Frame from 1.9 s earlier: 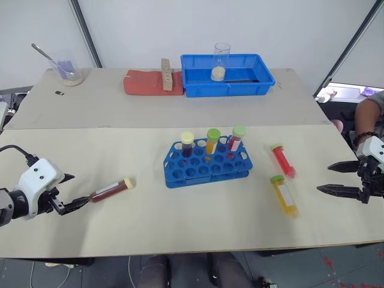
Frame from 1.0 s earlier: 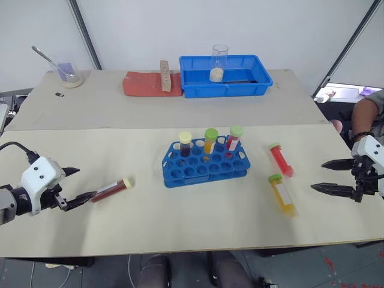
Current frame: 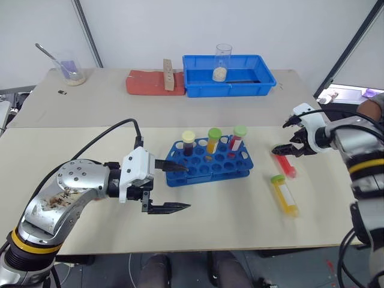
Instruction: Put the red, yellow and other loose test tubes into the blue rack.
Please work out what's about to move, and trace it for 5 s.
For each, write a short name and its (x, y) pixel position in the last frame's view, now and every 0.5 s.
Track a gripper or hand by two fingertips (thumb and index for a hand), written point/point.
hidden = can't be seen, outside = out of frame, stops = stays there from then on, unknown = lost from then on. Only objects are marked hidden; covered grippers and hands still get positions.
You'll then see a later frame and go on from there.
red test tube with green cap: (283, 160) (286, 160) (294, 139) (271, 140) (246, 145) (242, 145) (240, 146) (239, 148) (244, 150) (244, 160) (244, 160)
left gripper: (189, 170)/(191, 205) (193, 172)/(196, 208) (190, 171)/(193, 207) (185, 164)/(191, 197) (181, 158)/(191, 189) (184, 158)/(194, 189) (186, 158)/(196, 189) (186, 157)/(196, 187) (189, 155)/(200, 185) (188, 156)/(199, 187) (185, 167)/(191, 201)
right gripper: (283, 127)/(271, 151) (282, 152)/(276, 158) (291, 134)/(284, 137) (270, 133)/(261, 140) (246, 136)/(236, 144) (242, 137)/(233, 143) (242, 138)/(232, 144) (241, 139)/(232, 145) (248, 143)/(236, 146) (261, 153)/(238, 162) (283, 168)/(263, 178)

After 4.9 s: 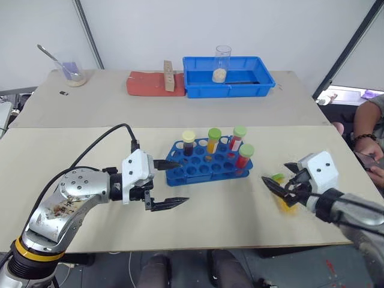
yellow test tube with green cap: (284, 196) (284, 196) (287, 194) (269, 192) (231, 171) (216, 154) (216, 153) (217, 160) (218, 163) stops
left gripper: (183, 166)/(190, 199) (192, 173)/(197, 209) (198, 176)/(202, 213) (185, 171)/(193, 204) (169, 164)/(178, 195) (167, 162)/(176, 192) (172, 158)/(181, 189) (174, 155)/(183, 185) (147, 154)/(156, 182) (125, 163)/(131, 188) (125, 172)/(127, 193)
right gripper: (284, 164)/(262, 176) (280, 180)/(271, 186) (281, 182)/(274, 188) (263, 180)/(256, 187) (230, 158)/(221, 166) (219, 141)/(207, 146) (219, 140)/(208, 145) (222, 145)/(205, 153) (229, 162)/(213, 181) (225, 178)/(220, 210) (218, 179)/(219, 217)

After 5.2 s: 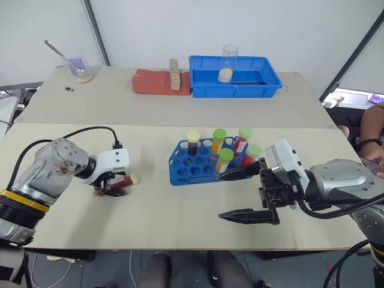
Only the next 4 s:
brown test tube with cream cap: (116, 185) (136, 165) (195, 157) (200, 155) (205, 154) (202, 155) (199, 157) (195, 165) (195, 165)
left gripper: (126, 175)/(128, 193) (144, 155)/(148, 167) (200, 145)/(208, 155) (204, 143)/(211, 153) (209, 142)/(215, 151) (205, 144)/(213, 153) (197, 149)/(209, 157) (169, 154)/(183, 178) (112, 166)/(128, 188)
right gripper: (217, 178)/(218, 215) (228, 177)/(226, 212) (241, 186)/(235, 218) (242, 183)/(236, 214) (242, 182)/(236, 213) (242, 175)/(232, 204) (241, 170)/(230, 199) (250, 174)/(240, 202) (290, 169)/(285, 198)
human hand on the left: (382, 164)/(374, 169) (383, 166)/(377, 170) (380, 163)/(373, 168) (382, 161)/(375, 167) (378, 162)/(381, 174) (381, 163)/(377, 171) stops

